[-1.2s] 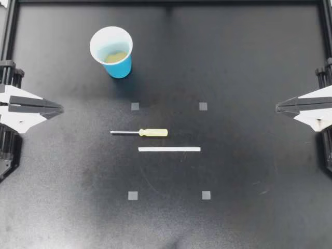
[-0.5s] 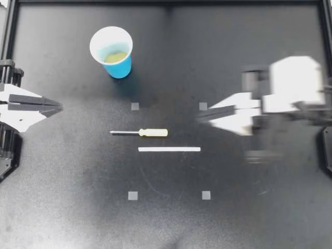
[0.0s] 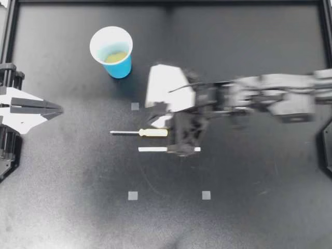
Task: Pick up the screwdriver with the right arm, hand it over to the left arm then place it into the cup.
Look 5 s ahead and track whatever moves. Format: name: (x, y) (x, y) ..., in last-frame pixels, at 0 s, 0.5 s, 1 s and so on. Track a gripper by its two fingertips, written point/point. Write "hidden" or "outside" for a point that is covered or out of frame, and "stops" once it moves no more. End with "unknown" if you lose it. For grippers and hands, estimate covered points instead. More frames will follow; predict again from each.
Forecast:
yellow-handled screwdriver: (147, 133) (147, 133) (147, 133) (147, 133) (147, 133) (140, 131) (127, 123) (120, 119) (115, 120) (115, 122) (115, 117)
robot's left gripper: (54, 109)/(54, 112) (53, 110)/(53, 112) (53, 111)/(53, 113) (53, 110)/(53, 113) (53, 111)/(53, 113) (58, 102)/(56, 126) (71, 98)/(68, 133) (84, 96)/(82, 130) (102, 97)/(100, 127) (104, 115)/(104, 116) (104, 115)/(104, 116)
robot's right gripper: (151, 127)/(152, 118) (146, 146)/(148, 121) (143, 145)/(144, 121) (144, 143)/(145, 120) (146, 135)/(146, 130) (143, 132)/(143, 128) (143, 126)/(143, 121) (126, 126)/(126, 121) (125, 126)/(125, 121) (125, 128)/(125, 124) (124, 136)/(126, 111)

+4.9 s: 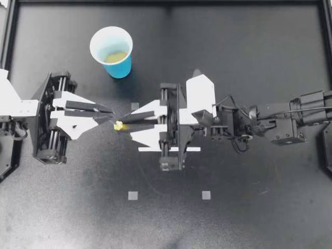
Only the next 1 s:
yellow-handled screwdriver: (116, 123) (110, 91) (105, 64)
robot's left gripper: (104, 115)/(104, 116) (101, 115)/(101, 115) (87, 40)/(87, 41)
robot's right gripper: (125, 131)/(126, 119) (136, 136)/(138, 100) (182, 126)/(181, 87)

